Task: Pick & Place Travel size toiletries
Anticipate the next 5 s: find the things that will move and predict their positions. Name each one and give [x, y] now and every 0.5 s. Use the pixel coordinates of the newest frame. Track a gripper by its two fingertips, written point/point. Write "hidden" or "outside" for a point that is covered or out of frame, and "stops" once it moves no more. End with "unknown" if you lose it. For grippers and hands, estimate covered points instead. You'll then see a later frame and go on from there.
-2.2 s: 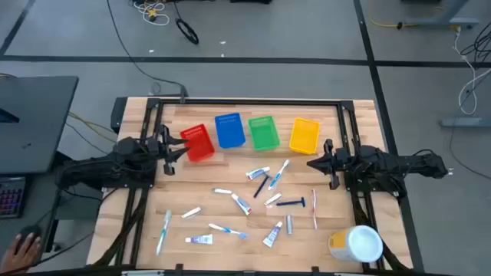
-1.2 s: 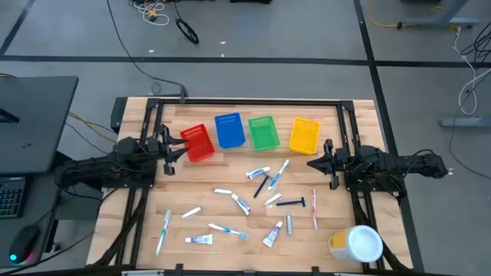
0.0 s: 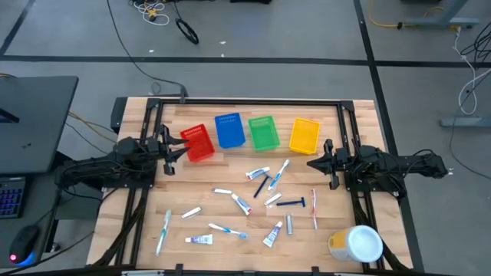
robot's left gripper: [189, 141]/[190, 147] [189, 141]/[190, 147] [189, 141]/[190, 147] [189, 141]/[190, 147] [189, 141]/[190, 147] [189, 141]/[190, 147] [187, 138]/[189, 144] [183, 132]/[184, 138] [188, 135]/[188, 142] [205, 142]/[205, 151] [221, 160]/[220, 169]
robot's right gripper: [307, 164]/[307, 163] [307, 164]/[307, 163] [307, 164]/[307, 163] [307, 164]/[307, 163] [307, 164]/[307, 163] [307, 164]/[307, 163] [311, 153]/[311, 153] [319, 132]/[319, 132] [316, 138]/[317, 133] [295, 142]/[297, 135] [283, 141]/[287, 132]

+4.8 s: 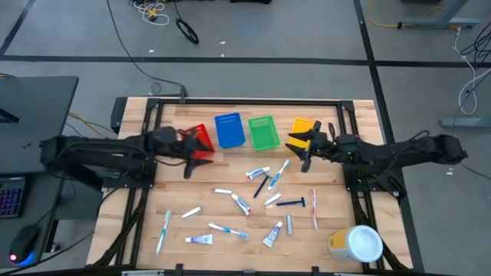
toothpaste tube with red end: [242, 204] [242, 204] [242, 204] [242, 204] [242, 204] [244, 201] [246, 192] [228, 158] [202, 139] [196, 140] hidden
robot's left gripper: [215, 153]/[214, 163] [227, 168]/[225, 178] [238, 185]/[234, 194] [237, 191]/[233, 200] [236, 194]/[232, 202] [236, 196]/[234, 198] [237, 189]/[236, 191] [217, 152]/[217, 155] [192, 141]/[194, 143] [186, 146]/[189, 148] [193, 145]/[196, 147]

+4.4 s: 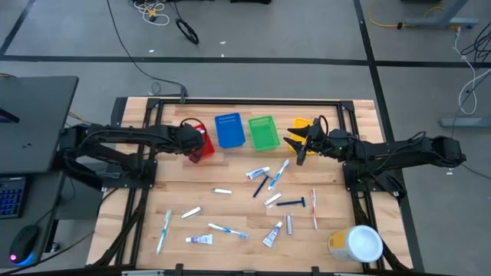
robot's left gripper: [188, 144]/[190, 146] [192, 145]/[195, 146] [192, 146]/[196, 148] [200, 140]/[205, 143] [225, 144]/[228, 149] [232, 164]/[233, 170] [231, 187]/[231, 193] [226, 193]/[228, 200] [221, 185]/[222, 194] [218, 185]/[219, 194] [217, 187]/[218, 194]
robot's right gripper: [284, 138]/[288, 129] [284, 137]/[288, 129] [284, 135]/[288, 126] [284, 135]/[288, 126] [284, 135]/[288, 126] [284, 134]/[288, 126] [281, 157]/[282, 148] [277, 175]/[278, 166] [276, 183]/[277, 175] [278, 189]/[277, 180] [278, 190]/[278, 181]

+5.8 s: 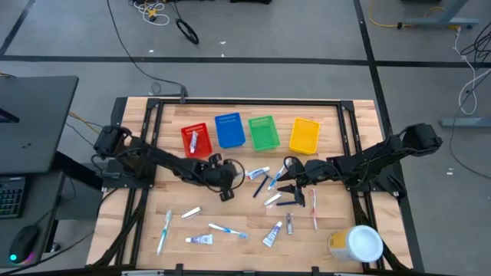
silver nail clipper: [235, 176] [239, 144] [234, 130] [230, 125] [229, 123] [229, 125] [228, 126] [228, 128] stops
robot's left gripper: [234, 174]/[235, 177] [235, 141]/[236, 143] [227, 130]/[228, 132] [225, 126]/[226, 129] [226, 126]/[228, 128] [224, 129]/[226, 131] [226, 127]/[228, 129] [226, 131]/[228, 132] [225, 130]/[227, 132] [224, 130]/[228, 134] [234, 130]/[237, 134]

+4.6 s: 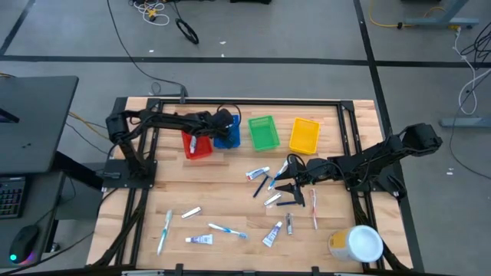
dark blue razor: [292, 202] [292, 202] [292, 202] [292, 202] [292, 202] [292, 202] [291, 202] [278, 195] [272, 133] [265, 131] [264, 133]
robot's left gripper: [225, 130]/[229, 133] [235, 133]/[238, 137] [240, 164]/[242, 169] [239, 184]/[240, 191] [239, 186]/[240, 192] [239, 186]/[240, 193] [239, 186]/[240, 192] [221, 173]/[223, 178] [219, 168]/[222, 174] stops
robot's right gripper: [275, 189]/[275, 180] [275, 189]/[275, 180] [276, 189]/[276, 181] [278, 192]/[277, 183] [291, 206]/[289, 197] [295, 208]/[293, 199] [292, 203]/[292, 200] [276, 192]/[276, 190] [272, 135]/[273, 134] [264, 135]/[265, 133] [264, 137]/[266, 135]

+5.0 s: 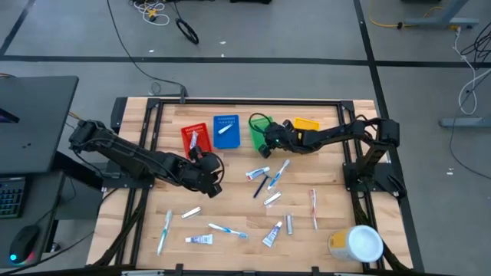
robot's right gripper: [264, 137]/[266, 135] [264, 135]/[266, 134] [263, 136]/[266, 133] [260, 135]/[263, 131] [261, 161]/[262, 156] [265, 190]/[265, 179] [274, 207]/[272, 197] [281, 203]/[281, 193] [278, 202]/[277, 192] [276, 185]/[275, 175] [278, 180]/[277, 170]

